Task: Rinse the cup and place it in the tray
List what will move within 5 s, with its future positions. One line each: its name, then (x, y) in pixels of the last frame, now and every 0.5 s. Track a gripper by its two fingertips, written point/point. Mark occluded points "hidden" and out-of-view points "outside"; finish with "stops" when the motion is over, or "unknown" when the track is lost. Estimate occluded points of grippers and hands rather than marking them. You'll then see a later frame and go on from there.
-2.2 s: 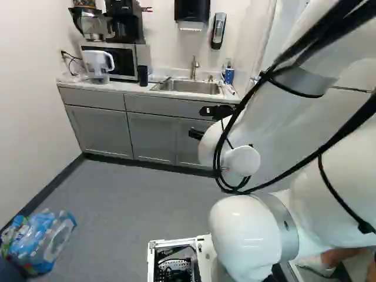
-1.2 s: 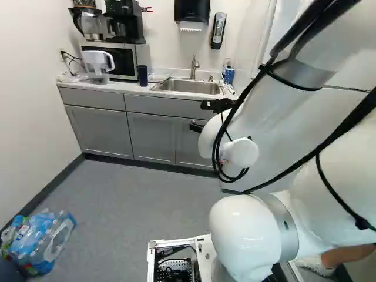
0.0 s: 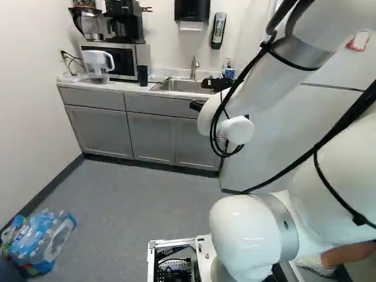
black two-finger gripper: (193, 103)/(228, 106) (193, 95)/(228, 98) (193, 87)/(228, 90) (193, 80)/(228, 83) (193, 74)/(228, 77) (193, 68)/(228, 71) (193, 63)/(227, 66) (192, 58)/(227, 61) (192, 53)/(227, 56) (193, 49)/(227, 52) (193, 47)/(227, 50)

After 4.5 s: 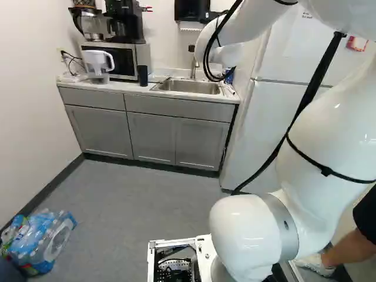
dark blue cup: (143, 76) (143, 76) (142, 76) (140, 77) (137, 79) (139, 81) (144, 83) (147, 86) (147, 89) stops
metal faucet handle: (194, 59) (194, 59) (194, 59) (193, 60) (193, 61) (199, 62) (209, 63) (217, 64) (221, 66) stops

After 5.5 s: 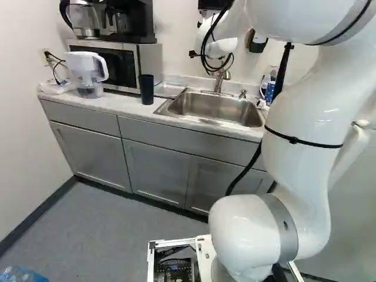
black two-finger gripper: (193, 57)/(223, 59) (195, 64)/(223, 66) (197, 65)/(224, 67) (198, 59)/(225, 62) (198, 58)/(225, 61) (199, 58)/(227, 61) (203, 59)/(232, 61) (209, 60)/(240, 62) (212, 70)/(243, 73) (212, 79)/(242, 82) (211, 87)/(239, 89)

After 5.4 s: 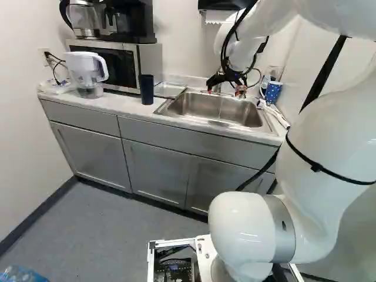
black two-finger gripper: (210, 93)/(237, 96) (200, 93)/(227, 94) (191, 92)/(217, 92) (182, 92)/(207, 90) (172, 92)/(197, 90) (162, 92)/(188, 90) (153, 92)/(179, 89) (146, 93)/(171, 89) (143, 95)/(168, 93) (140, 97)/(166, 96) (139, 96)/(165, 99)

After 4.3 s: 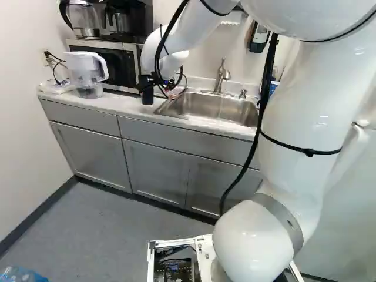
black two-finger gripper: (141, 96)/(167, 95) (139, 97)/(165, 99) (140, 95)/(164, 99) (139, 94)/(164, 98) (137, 93)/(162, 97) (137, 93)/(160, 96) (140, 93)/(155, 95) (143, 90)/(157, 92) (146, 87)/(160, 89) (155, 83)/(168, 85) (163, 80)/(177, 81)

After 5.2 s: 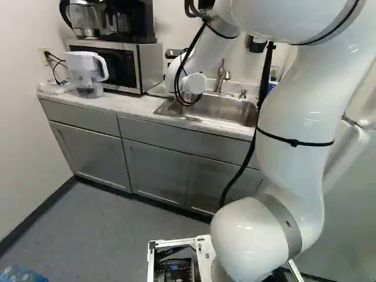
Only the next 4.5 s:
black two-finger gripper: (167, 78)/(180, 80) (176, 79)/(189, 80) (184, 83)/(197, 85) (192, 90)/(206, 92) (201, 99)/(214, 101) (209, 105)/(222, 107) (215, 106)/(228, 108) stops

